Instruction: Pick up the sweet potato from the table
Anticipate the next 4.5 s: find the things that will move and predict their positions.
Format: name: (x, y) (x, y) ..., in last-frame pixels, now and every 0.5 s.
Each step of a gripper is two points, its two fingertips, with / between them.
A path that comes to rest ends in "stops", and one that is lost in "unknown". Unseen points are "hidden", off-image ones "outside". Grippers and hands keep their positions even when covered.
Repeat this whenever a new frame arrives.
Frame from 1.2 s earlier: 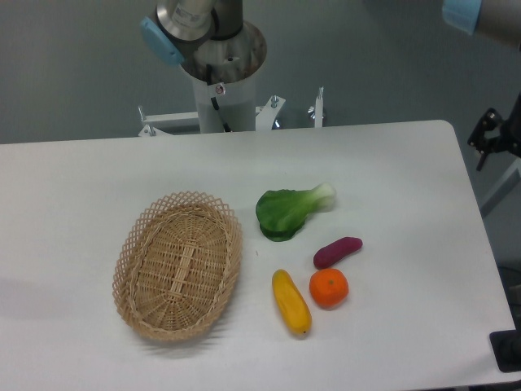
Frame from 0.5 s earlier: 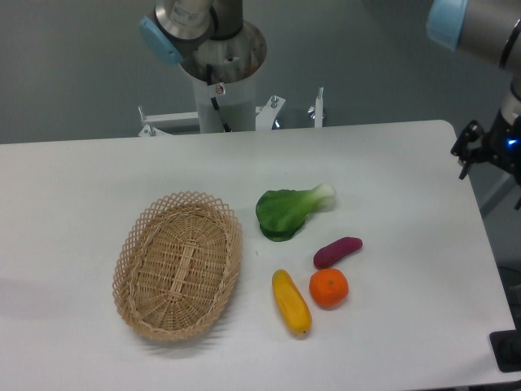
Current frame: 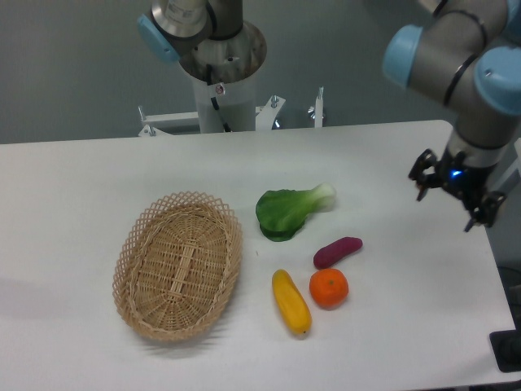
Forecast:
purple sweet potato: (338, 252) (338, 252) (338, 252) (338, 252) (339, 253) (356, 251) (400, 239) (451, 224) (462, 220) (461, 222)
gripper: (467, 226)/(423, 198) (403, 246)/(368, 217) (371, 251)/(341, 223) (355, 261)/(327, 233) (346, 259)/(334, 246) (351, 257)/(344, 250) (408, 238)/(399, 230) (461, 224)/(449, 217) (472, 222)/(459, 215) (471, 224)/(458, 217)

